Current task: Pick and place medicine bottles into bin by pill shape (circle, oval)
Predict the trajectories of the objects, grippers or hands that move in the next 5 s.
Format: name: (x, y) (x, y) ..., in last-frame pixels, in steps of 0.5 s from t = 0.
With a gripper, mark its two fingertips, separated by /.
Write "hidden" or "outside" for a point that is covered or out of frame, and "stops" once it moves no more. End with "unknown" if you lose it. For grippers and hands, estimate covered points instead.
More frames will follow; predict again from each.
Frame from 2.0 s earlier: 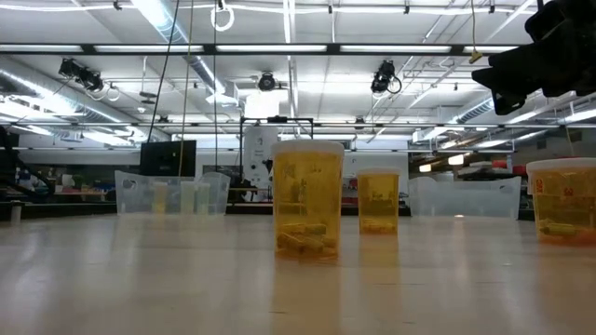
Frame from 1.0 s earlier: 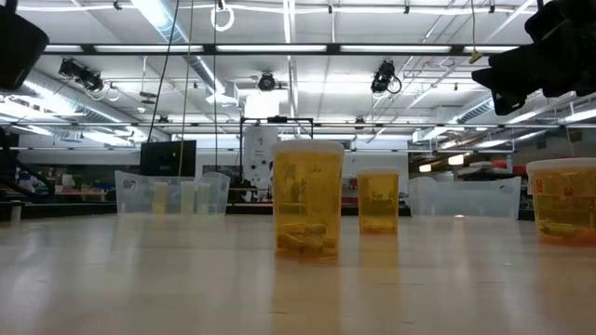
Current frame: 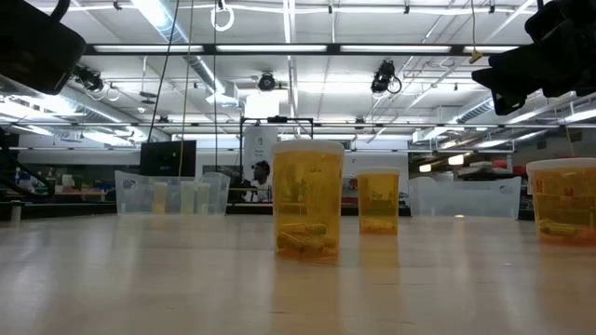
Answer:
small white medicine bottle: hidden hidden hidden hidden (122, 159) (196, 130) (200, 141) (197, 149) (183, 152) (165, 168) (154, 180)
robot's left gripper: outside outside outside (11, 194)/(10, 187) (136, 140)/(137, 134) (196, 127)/(199, 123) (204, 141)/(207, 140) (192, 146)/(196, 147) (178, 147)/(182, 149) (144, 172)/(150, 175) (149, 178)/(157, 181)

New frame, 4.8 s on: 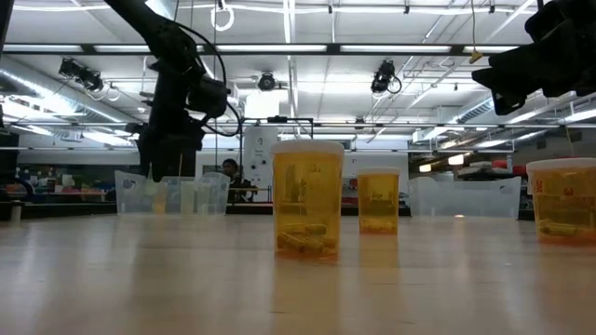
small white medicine bottle: (154, 180) (154, 181) (162, 182) (161, 191) (160, 193) stops
robot's left gripper: (149, 177)/(155, 180) (150, 179)/(158, 181) (159, 180)/(168, 182) (158, 188)/(167, 190) (155, 187)/(165, 190) (155, 187)/(167, 190) (159, 156)/(171, 158) (189, 131)/(195, 128) (219, 105)/(218, 101) (209, 81)/(208, 79) (199, 66)/(198, 66)

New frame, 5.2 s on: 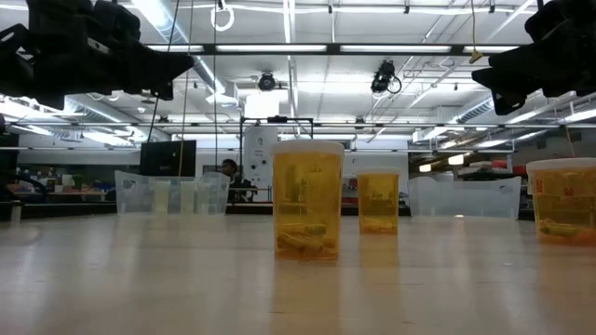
robot's left gripper: (193, 61)/(193, 61) (185, 51)/(185, 51) (170, 63)/(170, 63) (161, 68)/(161, 68) (143, 44)/(143, 44) (133, 63)/(133, 63) stops
robot's right gripper: (486, 66)/(471, 79) (486, 64)/(470, 78) (484, 29)/(468, 45) (453, 35)/(443, 51) (395, 79)/(393, 90) (372, 109)/(372, 117) (393, 130)/(389, 135) (385, 137)/(377, 142) (371, 137)/(362, 143) (369, 157)/(360, 157) (383, 180)/(375, 176)

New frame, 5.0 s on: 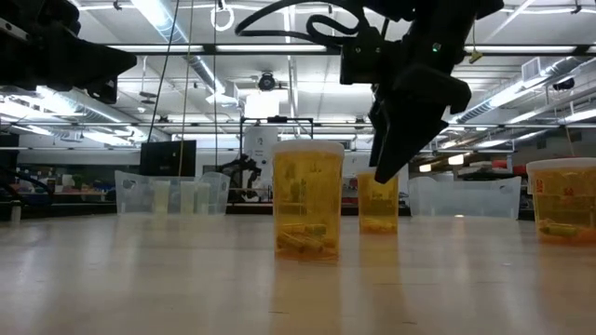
amber pill bottle with white cap: (378, 201) (377, 201) (380, 188) (385, 167) (388, 149) (389, 143) (397, 142) (415, 150) (432, 156) (444, 164) (455, 176)
robot's right gripper: (383, 180)/(375, 176) (380, 179)/(374, 177) (382, 178)/(376, 178) (385, 164)/(379, 165) (389, 118)/(386, 123) (383, 117)/(386, 120) (392, 130)/(399, 129) (410, 141)/(420, 139) (425, 146)/(437, 143) (437, 156)/(449, 153) (449, 179)/(461, 174)

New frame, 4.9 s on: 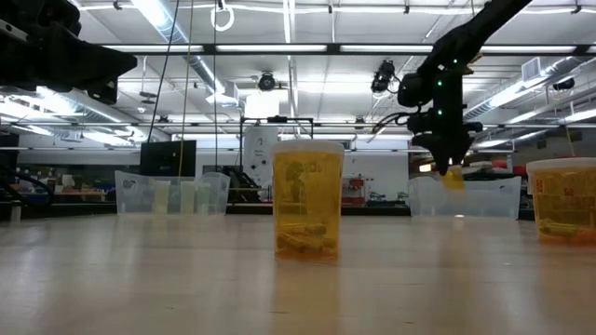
amber pill bottle with white cap: (453, 175) (465, 182) (454, 185) (444, 188) (433, 191) (433, 191) (432, 193) (431, 197) stops
robot's right gripper: (444, 175)/(457, 170) (455, 182)/(468, 176) (449, 183)/(462, 180) (423, 180)/(433, 178) (422, 180)/(433, 178) (422, 180)/(433, 178) (421, 180)/(434, 177) (420, 180)/(432, 177) (417, 147)/(429, 146) (384, 128)/(391, 131) (374, 114)/(378, 122)

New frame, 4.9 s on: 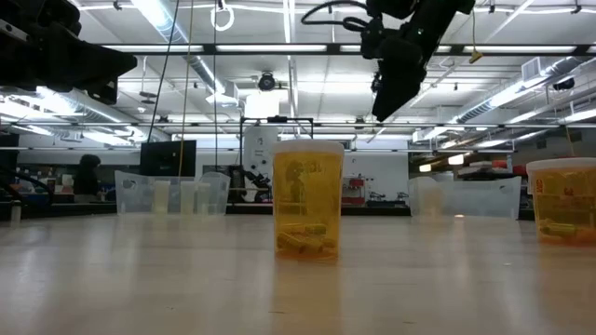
amber pill bottle with white cap: hidden hidden hidden hidden hidden hidden hidden (331, 193) (342, 167) (346, 156) (361, 152)
robot's right gripper: (375, 115)/(380, 121) (367, 132)/(367, 139) (320, 127)/(327, 135) (287, 148)/(297, 150) (295, 169)/(307, 172) (305, 194)/(316, 194) (317, 197)/(326, 196) (326, 194)/(332, 194) (333, 163)/(339, 165) (338, 152)/(344, 154) (355, 150)/(362, 152)

